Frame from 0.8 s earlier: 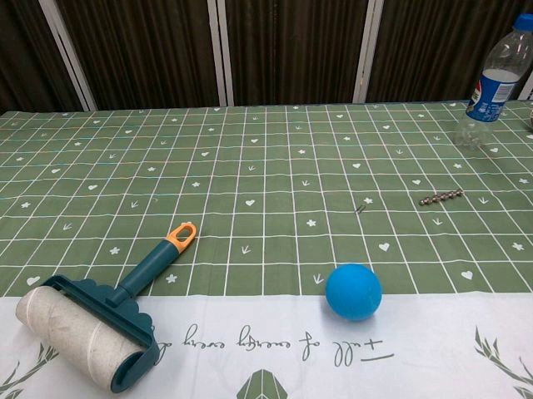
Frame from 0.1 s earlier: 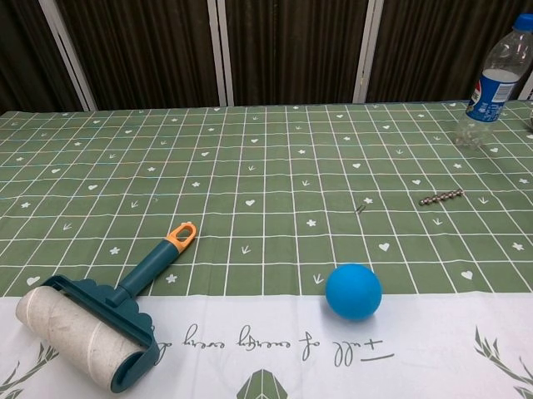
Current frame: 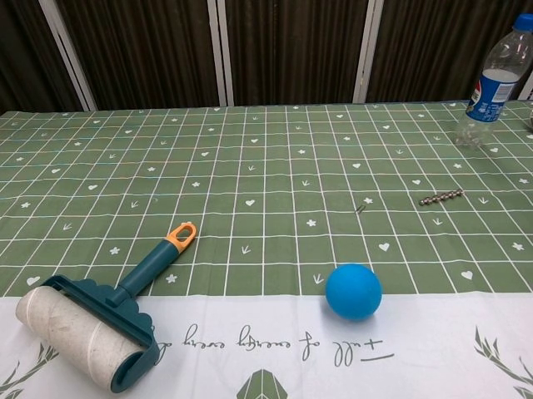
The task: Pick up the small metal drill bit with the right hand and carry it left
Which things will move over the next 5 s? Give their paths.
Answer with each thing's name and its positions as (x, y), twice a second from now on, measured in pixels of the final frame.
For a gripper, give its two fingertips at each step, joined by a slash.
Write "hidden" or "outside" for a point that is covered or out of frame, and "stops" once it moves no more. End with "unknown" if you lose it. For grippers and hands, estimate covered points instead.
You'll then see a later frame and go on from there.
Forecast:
small metal drill bit: (441, 197) (441, 197) (441, 197) (441, 197) (441, 197) (441, 197) (441, 197) (441, 197) (441, 198) (438, 197) (422, 170)
robot gripper: outside outside (475, 145)/(481, 168) (443, 173)/(443, 186) (430, 185)/(430, 193) (424, 190)/(425, 199) (420, 195)/(422, 203) (421, 198)/(423, 204) (421, 199)/(423, 204) (417, 193)/(418, 198) (405, 154)/(405, 158)

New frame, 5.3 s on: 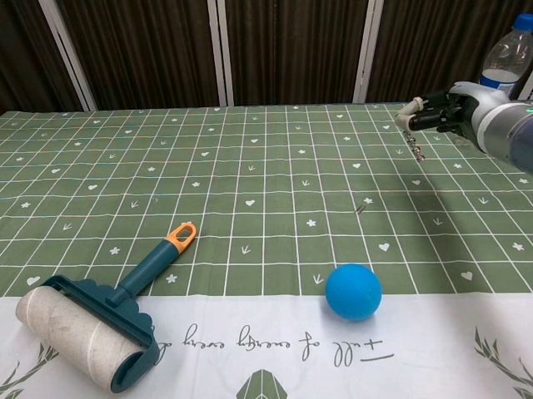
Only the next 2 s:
small metal drill bit: (411, 141) (388, 140) (370, 155) (362, 167) (359, 178)
robot gripper: (398, 117)/(398, 121) (380, 114)/(381, 118) (361, 129)/(362, 133) (351, 141)/(352, 145) (348, 150)/(349, 155)

